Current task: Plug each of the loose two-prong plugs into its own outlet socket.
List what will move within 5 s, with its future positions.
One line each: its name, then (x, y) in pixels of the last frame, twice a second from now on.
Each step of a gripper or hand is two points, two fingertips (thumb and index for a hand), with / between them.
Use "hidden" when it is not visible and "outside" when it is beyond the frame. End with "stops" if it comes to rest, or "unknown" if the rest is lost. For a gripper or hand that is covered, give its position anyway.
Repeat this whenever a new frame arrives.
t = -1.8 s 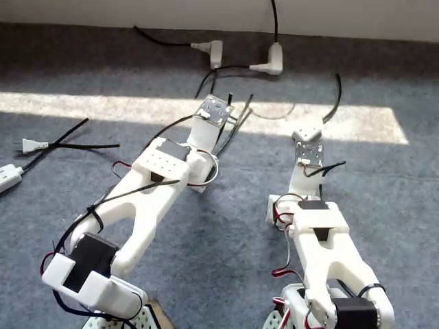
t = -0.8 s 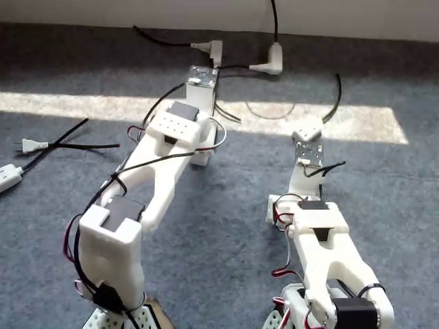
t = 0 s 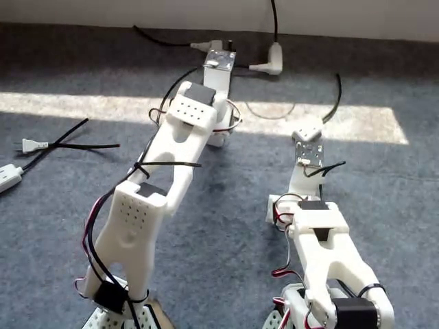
white socket with plug attached: (218, 131) (220, 132) (222, 125) (224, 119) (222, 102) (213, 84) (208, 80) (204, 79) stops
left gripper: (209, 125)/(228, 128) (209, 134)/(228, 142) (209, 121)/(242, 126) (209, 114)/(239, 118) (207, 95)/(234, 97) (198, 75)/(225, 76) (141, 63)/(169, 59) (85, 88)/(110, 81) (43, 128)/(61, 121) (0, 168)/(12, 161) (0, 177)/(19, 170)
human hand: outside outside outside outside (33, 322)/(62, 320) (9, 327)/(22, 324) outside outside outside outside outside

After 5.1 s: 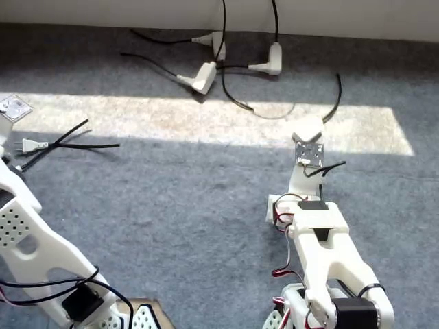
white outlet socket with black cord: (8, 178) hidden hidden (179, 194) (207, 194) stops
left gripper: (0, 179)/(21, 171) (11, 169)/(26, 168) (76, 150)/(94, 155) (177, 180)/(192, 191) (200, 178)/(222, 185) (157, 166)/(184, 171) (49, 144)/(67, 142) (25, 145)/(42, 140) (15, 144)/(28, 139) (4, 144)/(15, 139) (64, 127)/(73, 127)

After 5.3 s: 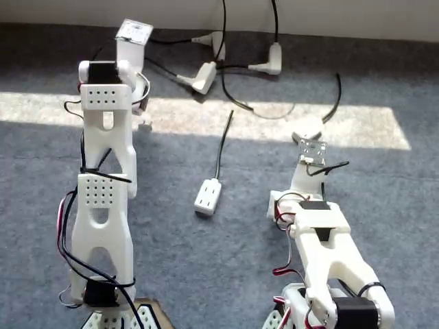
white two-prong plug with black cord: (135, 110) (202, 151) (196, 153) (214, 191) (230, 197) (239, 173) hidden hidden (243, 189) (235, 178) (235, 182)
left gripper: (128, 110)/(137, 115) (193, 148)/(199, 156) (185, 152)/(191, 162) (204, 188)/(210, 196) (221, 196)/(229, 204) (239, 183)/(247, 192) (253, 194)/(260, 203) (245, 196)/(253, 206) (233, 190)/(243, 200) (226, 181)/(236, 190) (228, 183)/(237, 192)
right gripper: (289, 202)/(298, 202) (293, 192)/(301, 194) (297, 189)/(305, 192) (298, 182)/(306, 185) (296, 167)/(302, 168) (278, 152)/(283, 153) (260, 152)/(266, 152) (266, 149)/(271, 149) (270, 148)/(275, 147) (256, 149)/(261, 148) (238, 146)/(243, 145)

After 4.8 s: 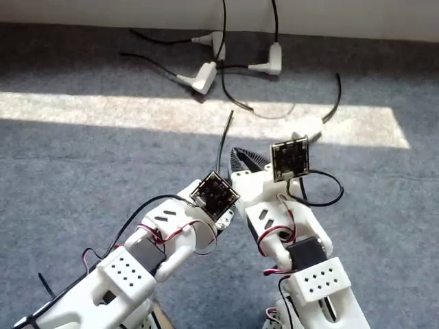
white two-prong plug with black cord: hidden (236, 182) (234, 179) (220, 165) hidden hidden (207, 199) (205, 200) (203, 202) (205, 202) (208, 205)
left gripper: (228, 182)/(237, 191) (228, 185)/(237, 193) (225, 181)/(234, 188) (210, 163)/(220, 169) (201, 164)/(211, 169) (200, 178)/(210, 182) (201, 189)/(212, 191) (200, 192)/(210, 194) (198, 193)/(208, 195) (196, 197)/(209, 196) (188, 196)/(202, 190)
right gripper: (233, 148)/(238, 147) (243, 146)/(249, 145) (249, 155)/(255, 154) (259, 156)/(265, 155) stops

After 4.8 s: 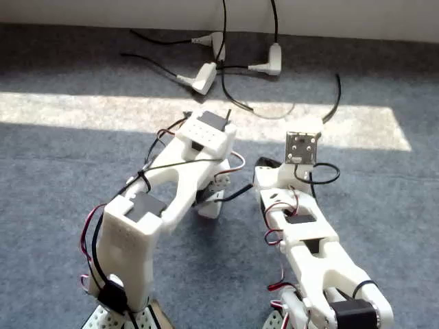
white outlet socket with black cord: (212, 201) (211, 201) (211, 201) (211, 201) (214, 178) (220, 116) hidden hidden hidden (222, 97) (220, 99)
white two-prong plug with black cord: (208, 204) (209, 205) (209, 205) (209, 205) (212, 183) (226, 105) hidden hidden hidden hidden hidden
left gripper: (193, 204)/(209, 198) (186, 186)/(202, 183) (199, 181)/(229, 186) (201, 191)/(225, 196) (205, 172)/(225, 178) (210, 116)/(230, 120) (215, 87)/(233, 95) (219, 86)/(234, 99) (248, 86)/(265, 101) (255, 84)/(279, 107) (261, 84)/(292, 105)
right gripper: (259, 158)/(264, 158) (259, 158)/(264, 158) (259, 158)/(264, 158) (259, 158)/(264, 158) (260, 158)/(265, 158) (269, 157)/(274, 157) (276, 156)/(284, 157) (278, 156)/(292, 159) (342, 182)/(355, 192) (363, 180)/(376, 192) (369, 174)/(384, 186)
human hand: outside outside outside outside outside (56, 326)/(78, 324) (38, 327)/(57, 324) (8, 328)/(21, 325) (99, 328)/(120, 325) (128, 328)/(151, 322) outside

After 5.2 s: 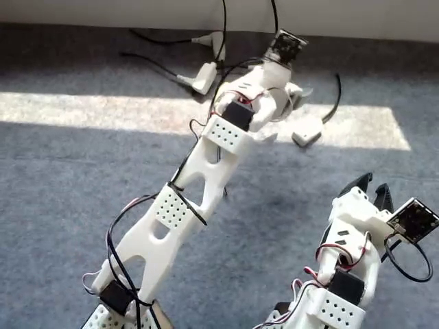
left gripper: (264, 84)/(297, 101) (209, 81)/(246, 88) (280, 119)/(311, 135) (268, 122)/(299, 138) (277, 132)/(306, 151) (291, 141)/(316, 164) (294, 142)/(317, 167) (290, 121)/(319, 146) (180, 103)/(219, 119) (155, 145)/(190, 156) (155, 173)/(188, 183)
right gripper: (371, 173)/(385, 184) (370, 172)/(385, 183) (370, 172)/(385, 183) (370, 172)/(385, 183) (371, 172)/(386, 183) (370, 172)/(384, 183) (366, 171)/(381, 181) (370, 177)/(385, 188) (353, 173)/(367, 184) (332, 127)/(345, 137) (309, 115)/(323, 125)

